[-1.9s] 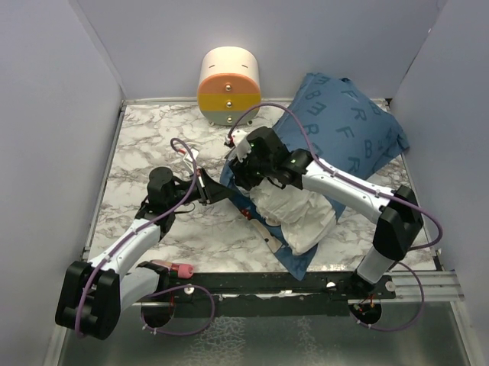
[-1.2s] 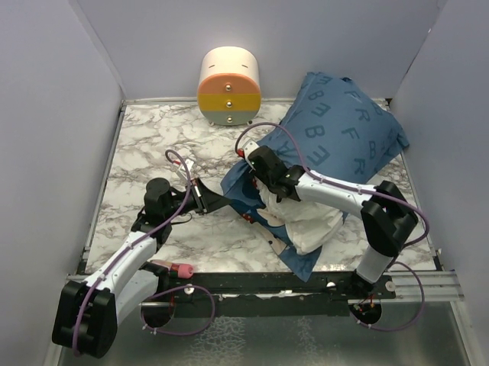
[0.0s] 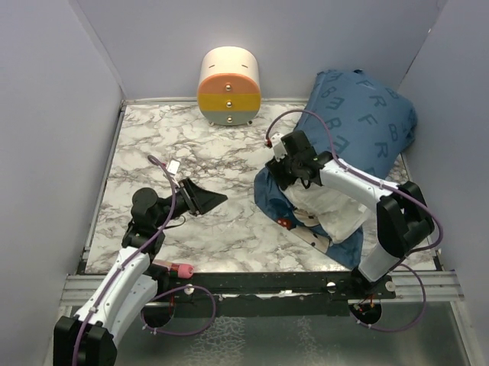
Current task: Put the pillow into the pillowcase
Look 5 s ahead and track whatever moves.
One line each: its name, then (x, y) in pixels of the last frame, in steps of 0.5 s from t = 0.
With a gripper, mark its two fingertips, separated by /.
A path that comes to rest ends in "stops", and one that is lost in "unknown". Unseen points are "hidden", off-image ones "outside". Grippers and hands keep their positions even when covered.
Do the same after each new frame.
white pillow: (348, 153) (338, 154) (335, 156) (334, 156) (335, 154) (335, 153) (334, 153) (332, 153) (331, 152) (331, 151) (318, 159)
blue patterned pillowcase: (342, 159) (329, 160) (329, 161) (329, 160) (329, 159) (328, 158) (325, 158) (323, 158) (322, 157) (322, 155) (312, 163)
robot's left gripper: (222, 195)/(226, 195) (226, 191)/(230, 188) (255, 201)/(263, 198) (268, 193)/(272, 192) (267, 188)/(267, 188) (255, 190)/(255, 190) (255, 186)/(255, 186) (255, 184)/(255, 184) (241, 187)/(241, 187) stops
robot's right gripper: (275, 183)/(287, 173) (260, 179)/(273, 166) (257, 174)/(269, 162) (264, 172)/(271, 166) (277, 167)/(284, 162) (272, 163)/(275, 160) (268, 169)/(276, 164) (259, 175)/(267, 168) (258, 166)/(274, 151) (258, 162)/(275, 148) (261, 147)/(271, 127)

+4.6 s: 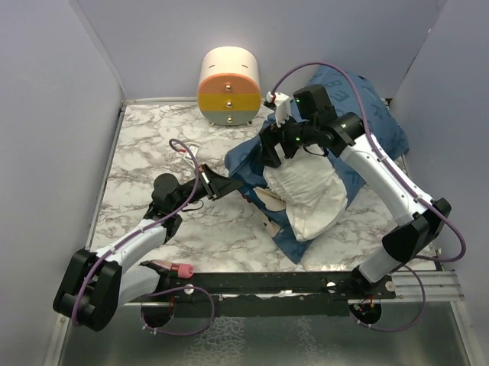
white pillow: (332, 151) (315, 161) (318, 157) (322, 153) (318, 149) (313, 151) stops
blue patterned pillowcase: (322, 155) (309, 165) (310, 163) (311, 161) (307, 158) stops
robot's left gripper: (242, 181)/(242, 181) (242, 183)/(242, 183) (240, 187)/(240, 187) (232, 197)/(232, 197) (224, 197)/(224, 197) (209, 181)/(219, 178) (227, 197)/(230, 194) (236, 199)/(241, 195) (242, 194)/(247, 190) (244, 196)/(248, 194) (248, 196)/(248, 196)
robot's right gripper: (259, 161)/(275, 147) (257, 148)/(266, 128) (242, 210)/(248, 181) (275, 181)/(275, 179) (267, 175)/(269, 173) (250, 187)/(253, 184) stops

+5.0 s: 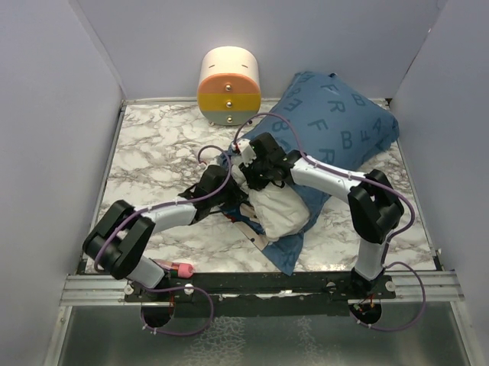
white pillow: (313, 151) (314, 148) (314, 147) (313, 146) (312, 145) (310, 144) (305, 138) (301, 135) stops
blue patterned pillowcase: (304, 159) (305, 159) (306, 158) (305, 157) (303, 157) (303, 157) (297, 153) (291, 150) stops
robot's left gripper: (248, 196)/(248, 196) (246, 182)/(247, 182) (255, 174)/(255, 174) (247, 176)/(247, 176) (248, 173)/(248, 173) (247, 173)/(247, 173) (245, 179)/(245, 179) (254, 167)/(254, 167) (237, 135)/(237, 135) (239, 196)/(243, 193) (246, 204)/(253, 199)
robot's right gripper: (250, 186)/(252, 184) (250, 184)/(252, 183) (248, 182)/(259, 166) (257, 178)/(264, 159) (260, 236)/(262, 206) (278, 186)/(279, 185) (274, 163)/(274, 163) (266, 177)/(267, 176) (258, 209)/(263, 203) (246, 179)/(253, 155) (265, 213)/(270, 189)

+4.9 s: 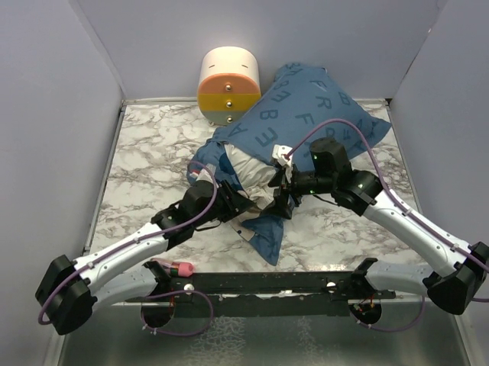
white pillow: (300, 133) (300, 133) (300, 133) (300, 131) (300, 131) (300, 131) (300, 130) (298, 135) (294, 139) (295, 145) (295, 151)
blue patterned pillowcase: (289, 148) (289, 148) (288, 146) (287, 143) (287, 143) (287, 141) (287, 140) (286, 143) (286, 149) (287, 154) (287, 160)
robot's left gripper: (246, 207)/(253, 202) (242, 202)/(249, 196) (240, 202)/(247, 197) (241, 207)/(249, 201) (242, 197)/(250, 191) (243, 190)/(245, 189) (242, 192)/(242, 192) (246, 177)/(246, 177) (243, 181)/(243, 181) (237, 185)/(237, 185) (233, 183)/(233, 183)
robot's right gripper: (263, 210)/(268, 185) (262, 215)/(271, 191) (267, 187)/(268, 185) (255, 180)/(256, 178) (254, 180)/(256, 179) (254, 180)/(255, 179) (251, 173)/(252, 172) (239, 183)/(243, 179) (241, 178)/(250, 160) (227, 152)/(229, 148) (236, 185)/(238, 184)

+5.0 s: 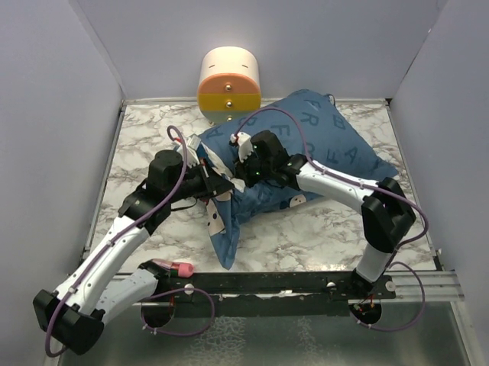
white pillow: (295, 151) (299, 149) (298, 148) (298, 148) (297, 148) (299, 148) (299, 148) (299, 148) (297, 150) (300, 149) (304, 147)
robot's left gripper: (233, 183)/(233, 183) (224, 169)/(240, 159) (209, 165)/(217, 161) (221, 185)/(224, 183) (224, 168)/(224, 168) (235, 156)/(240, 147) (215, 150)/(220, 147) (228, 192)/(236, 186) (233, 178)/(234, 178) (228, 163)/(238, 157) (151, 159)/(176, 151)
robot's right gripper: (236, 185)/(238, 184) (242, 193)/(245, 189) (239, 161)/(248, 148) (235, 170)/(238, 168) (240, 171)/(242, 170) (238, 177)/(241, 175) (245, 157)/(251, 149) (245, 195)/(253, 188) (232, 174)/(233, 173) (221, 191)/(229, 172) (199, 230)/(208, 198)

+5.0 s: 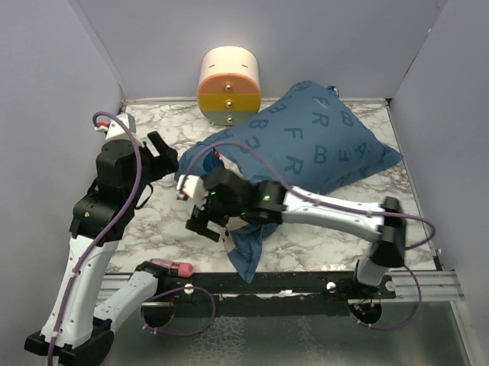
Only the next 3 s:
blue patterned pillowcase: (288, 159) (283, 159) (262, 162) (241, 164) (266, 173) (269, 164) (267, 153)
robot's left gripper: (151, 159)/(175, 151) (137, 171)/(161, 161) (101, 152)/(126, 140) (117, 146)/(141, 137) (180, 141)/(199, 135) (171, 133)/(193, 130) (177, 98)/(202, 93)
robot's right gripper: (199, 230)/(208, 199) (245, 214)/(249, 208) (189, 130)/(190, 128) (334, 67)/(340, 66) (324, 64)/(351, 65) (276, 102)/(307, 93) (286, 84)/(319, 85)

